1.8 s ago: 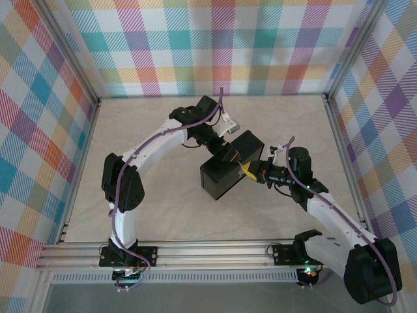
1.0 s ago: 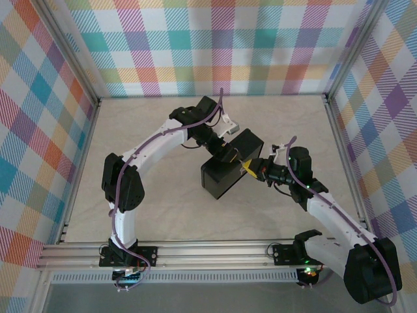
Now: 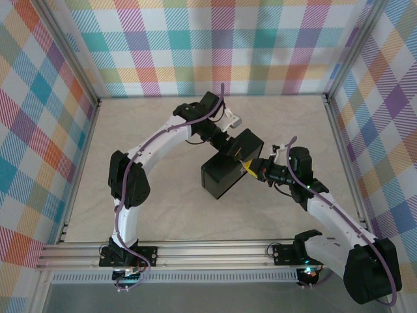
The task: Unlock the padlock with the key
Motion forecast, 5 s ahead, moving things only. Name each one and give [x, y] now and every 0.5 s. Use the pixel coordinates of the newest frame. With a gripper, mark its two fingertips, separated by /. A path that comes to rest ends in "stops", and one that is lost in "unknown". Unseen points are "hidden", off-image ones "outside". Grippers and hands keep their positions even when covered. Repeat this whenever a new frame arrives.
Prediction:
robot's right gripper: [246, 165]/[246, 165] [249, 166]/[249, 166] [247, 166]/[248, 166] [245, 168]/[245, 168] [245, 167]/[245, 168] [246, 166]/[246, 166] [246, 166]/[246, 167] [246, 164]/[246, 164] [242, 161]/[243, 161] [242, 159]/[245, 163] [254, 156]/[259, 158]

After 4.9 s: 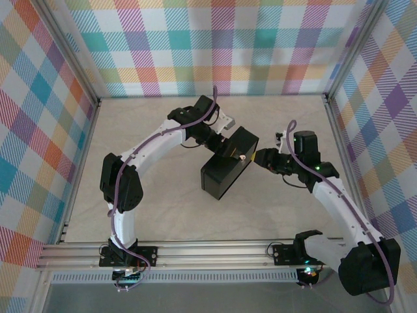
small black padlock: [235, 153] [235, 153] [235, 153] [235, 153] [235, 153] [235, 153] [232, 153] [229, 155] stops
silver key on keyring: [242, 158] [242, 158] [243, 158] [243, 158] [241, 159] [240, 159] [237, 161] [231, 163] [229, 164] stops
robot's left gripper: [221, 145]/[232, 152] [222, 145]/[234, 151] [224, 139]/[236, 145] [224, 140]/[236, 146] [224, 141]/[235, 147] [224, 142]/[235, 147] [224, 143]/[234, 149] [223, 144]/[234, 149] [223, 144]/[233, 149] [223, 138]/[234, 143] [216, 142]/[228, 148]
robot's right gripper: [252, 157]/[257, 160] [249, 160]/[253, 158] [246, 160]/[248, 157] [248, 160]/[250, 157] [241, 160]/[243, 158] [241, 159]/[244, 155] [238, 160]/[242, 155] [232, 162]/[236, 156] [231, 163]/[236, 154] [233, 168]/[238, 159] [233, 171]/[237, 163]

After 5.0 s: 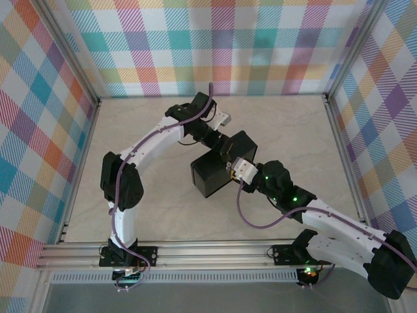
silver key on keyring: [229, 166] [229, 166] [229, 166] [229, 166] [229, 165] [229, 164] [230, 163] [233, 161] [236, 159] [238, 159] [241, 160]
robot's left gripper: [216, 142]/[228, 148] [216, 142]/[228, 149] [216, 143]/[228, 149] [216, 143]/[228, 149] [217, 143]/[228, 149] [217, 143]/[229, 149] [218, 143]/[229, 149] [219, 143]/[231, 148] [215, 130]/[228, 132] [198, 139]/[212, 139] [198, 146]/[212, 148]
robot's right gripper: [233, 171]/[237, 163] [229, 172]/[233, 165] [231, 169]/[235, 162] [229, 170]/[233, 163] [228, 167]/[230, 162] [227, 165]/[229, 163] [231, 161]/[231, 160] [235, 161]/[235, 160] [240, 159]/[244, 158] [246, 159]/[254, 158] [234, 146]/[245, 141]

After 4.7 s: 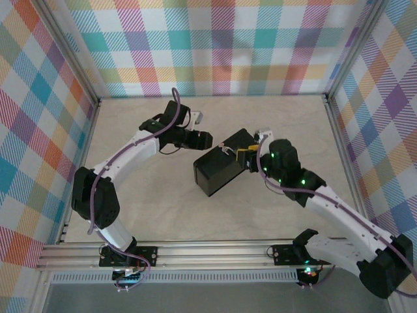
black metal box: [225, 162] [225, 162] [225, 162] [225, 162] [223, 155] [225, 147] [225, 144] [225, 144] [225, 144] [225, 144] [225, 140]
small black padlock: [230, 153] [230, 153] [230, 153] [230, 152] [228, 145] [229, 136] [229, 134] [229, 134] [229, 134] [228, 133] [229, 130]
silver key on keyring: [239, 158] [242, 160] [242, 160] [241, 159] [238, 152] [238, 144] [237, 142] stops
robot's left gripper: [197, 142]/[211, 143] [198, 148]/[212, 150] [199, 148]/[212, 151] [200, 148]/[213, 151] [203, 148]/[217, 151] [211, 153]/[223, 156] [212, 154]/[224, 158] [212, 154]/[224, 158] [212, 154]/[224, 158] [210, 156]/[222, 159] [209, 160]/[221, 164]
robot's right gripper: [239, 151]/[249, 148] [231, 148]/[241, 142] [231, 153]/[241, 147] [234, 152]/[239, 148] [233, 144]/[238, 142] [235, 133]/[240, 133] [231, 128]/[237, 129] [230, 131]/[241, 130] [229, 139]/[240, 137] [231, 135]/[237, 134] [231, 131]/[237, 132]

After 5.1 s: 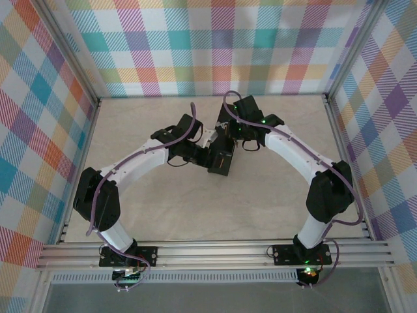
black metal box: [225, 140] [225, 139] [225, 139] [227, 140] [230, 140] [231, 140] [234, 142] stops
small black padlock: [229, 129] [229, 129] [229, 128] [229, 128] [230, 128] [231, 130] [234, 133] [251, 128] [265, 152] [268, 165] [267, 167]
silver key on keyring: [236, 139] [236, 138] [236, 138] [236, 138] [237, 138] [237, 139] [238, 140] [254, 135] [266, 158] [269, 173] [268, 176]
robot's left gripper: [210, 161]/[221, 164] [206, 153]/[219, 157] [203, 138]/[216, 140] [212, 141]/[219, 143] [217, 143]/[222, 144] [219, 143]/[223, 144] [221, 145]/[225, 146] [213, 145]/[224, 147] [198, 134]/[211, 135] [189, 140]/[203, 140] [188, 140]/[202, 140]
robot's right gripper: [231, 130]/[237, 131] [231, 129]/[237, 129] [230, 130]/[236, 130] [232, 131]/[238, 131] [236, 129]/[242, 129] [232, 127]/[238, 128] [230, 118]/[235, 120] [252, 114]/[257, 116] [272, 147]/[277, 150] [268, 163]/[273, 166] [255, 143]/[274, 153]

